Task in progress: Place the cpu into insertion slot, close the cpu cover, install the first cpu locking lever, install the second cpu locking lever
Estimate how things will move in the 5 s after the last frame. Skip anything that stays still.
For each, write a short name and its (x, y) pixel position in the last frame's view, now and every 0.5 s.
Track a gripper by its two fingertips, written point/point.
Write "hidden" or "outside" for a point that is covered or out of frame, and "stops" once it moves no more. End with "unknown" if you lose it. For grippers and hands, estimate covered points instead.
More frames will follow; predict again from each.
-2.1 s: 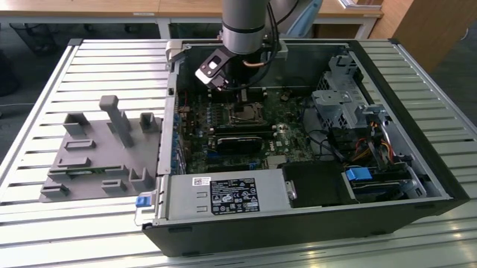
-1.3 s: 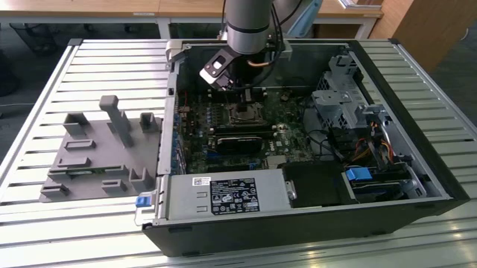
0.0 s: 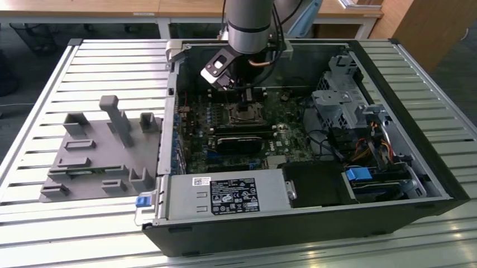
gripper: (242, 116)/(242, 115) (242, 114)/(242, 114) (243, 112)/(243, 112) (243, 109)/(243, 109) (243, 106)/(243, 106) (244, 102)/(244, 102) stops

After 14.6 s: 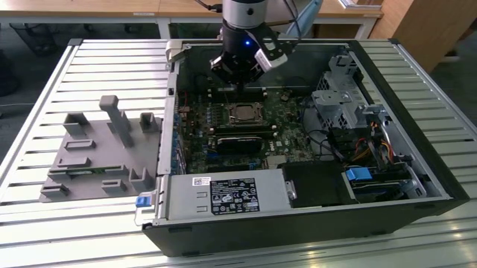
gripper: (238, 100)/(238, 100) (237, 100)/(237, 100) (236, 100)/(236, 100) (235, 100)/(235, 100) (234, 100)/(234, 100) (232, 100)/(232, 100) (230, 100)/(230, 100) (228, 101)/(228, 101) (226, 101)/(225, 101) (223, 101)/(223, 101) (221, 100)/(221, 100)

